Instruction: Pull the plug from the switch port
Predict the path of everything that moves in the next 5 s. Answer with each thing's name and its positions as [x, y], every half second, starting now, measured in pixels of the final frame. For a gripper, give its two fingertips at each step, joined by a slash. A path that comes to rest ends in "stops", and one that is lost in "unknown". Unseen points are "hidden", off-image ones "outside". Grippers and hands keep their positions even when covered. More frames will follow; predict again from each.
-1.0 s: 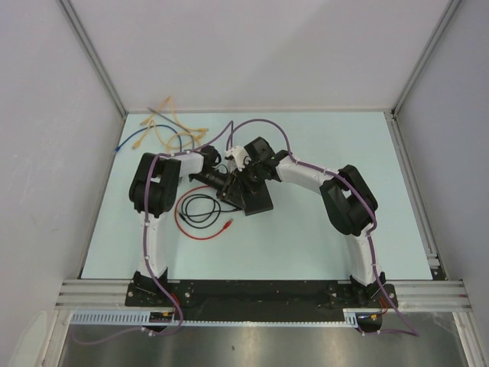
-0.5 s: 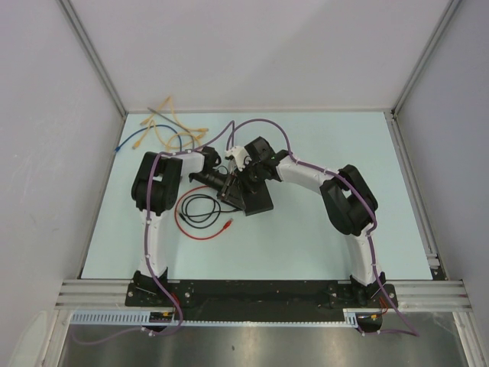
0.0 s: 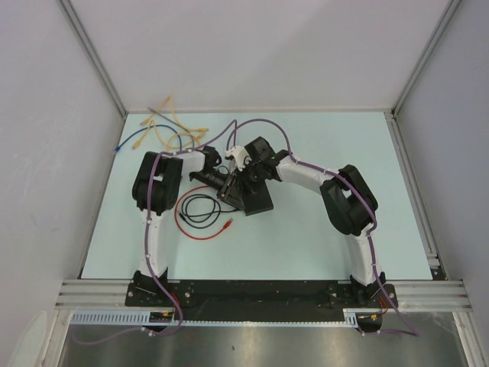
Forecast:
black network switch: [254, 195] [254, 195] [253, 194] [248, 188] [245, 186] [244, 186] [244, 186] [244, 186] [244, 186] [247, 185] [268, 180]
black cable: [202, 210] [202, 210] [201, 210] [201, 208] [199, 208] [196, 209] [182, 192] [180, 187] stops
red cable: [199, 215] [199, 215] [199, 215] [199, 214] [198, 214] [196, 213] [186, 199] [183, 192] stops
yellow cable: [173, 131] [173, 131] [173, 131] [173, 131] [173, 131] [173, 131] [175, 140] stops
robot's left gripper: [243, 209]/[245, 208] [243, 209]/[243, 209] [242, 209]/[242, 209] [238, 201]/[238, 201] [232, 203]/[232, 203] [225, 199]/[225, 199] [198, 173]/[198, 173] [200, 150]/[207, 151] [186, 130]/[201, 133] [184, 143]/[199, 146] [187, 143]/[203, 146]
robot's right gripper: [245, 192]/[245, 192] [245, 192]/[245, 192] [245, 192]/[245, 192] [245, 192]/[245, 192] [245, 192]/[245, 192] [246, 191]/[246, 191] [246, 188]/[246, 188] [246, 188]/[246, 188] [234, 187]/[235, 186] [226, 186]/[226, 186] [250, 178]/[250, 178]

